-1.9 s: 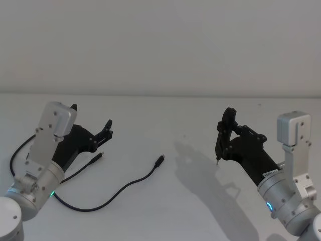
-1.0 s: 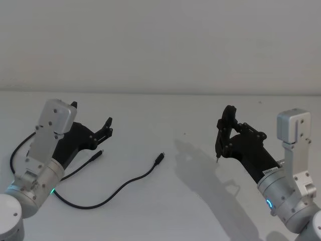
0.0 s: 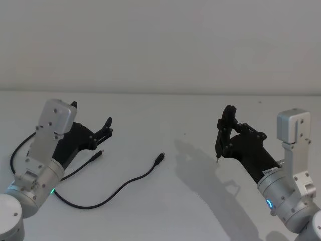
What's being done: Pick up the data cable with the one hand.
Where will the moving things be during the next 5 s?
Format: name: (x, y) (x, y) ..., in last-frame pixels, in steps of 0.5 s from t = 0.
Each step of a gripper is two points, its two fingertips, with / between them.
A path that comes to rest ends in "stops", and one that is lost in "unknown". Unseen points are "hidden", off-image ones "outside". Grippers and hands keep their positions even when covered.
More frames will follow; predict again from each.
black test pen: (224, 132) (224, 133) (224, 134) (224, 134) (224, 134) (224, 134) (224, 134) (217, 128) (208, 115) (200, 110) (191, 105)
robot's right gripper: (220, 122)/(229, 119) (220, 122)/(229, 119) (220, 122)/(229, 119) (220, 122)/(229, 119) (220, 122)/(229, 119) (220, 122)/(229, 119) (220, 122)/(229, 119) (212, 115)/(221, 112) (202, 103)/(212, 99) (206, 94)/(216, 90) (195, 89)/(205, 85)

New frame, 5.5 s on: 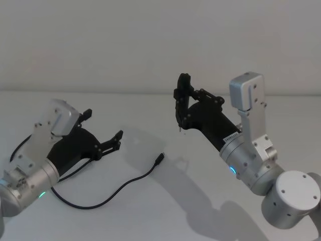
black test pen: (183, 100) (178, 99) (174, 98) (172, 101) (171, 104) (171, 104) (171, 105) (171, 105) (171, 106) (170, 112) (168, 120)
robot's left gripper: (91, 111)/(120, 133) (103, 129)/(127, 154) (111, 144)/(132, 171) (113, 154)/(133, 180) (123, 160)/(141, 187) (121, 168)/(139, 194) (118, 170)/(135, 194) (121, 176)/(129, 188) (122, 181)/(124, 183) stops
robot's right gripper: (175, 91)/(184, 87) (169, 90)/(178, 85) (167, 90)/(176, 86) (165, 92)/(173, 88) (166, 93)/(174, 89) (166, 93)/(174, 89) (166, 94)/(174, 90) (165, 94)/(174, 90) (165, 94)/(174, 90) (164, 102)/(172, 98) (162, 110)/(170, 106)

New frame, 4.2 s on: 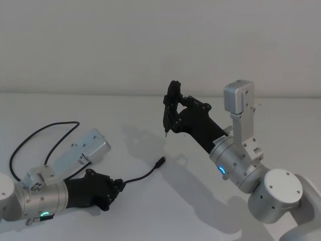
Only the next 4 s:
black test pen: (171, 106) (169, 115) (168, 122) (170, 124) (169, 125) (167, 125) (166, 125) stops
robot's right gripper: (165, 96)/(174, 92) (163, 107)/(171, 103) (161, 110)/(169, 106) (163, 113)/(171, 108) (163, 117)/(170, 112) (160, 117)/(168, 112) stops

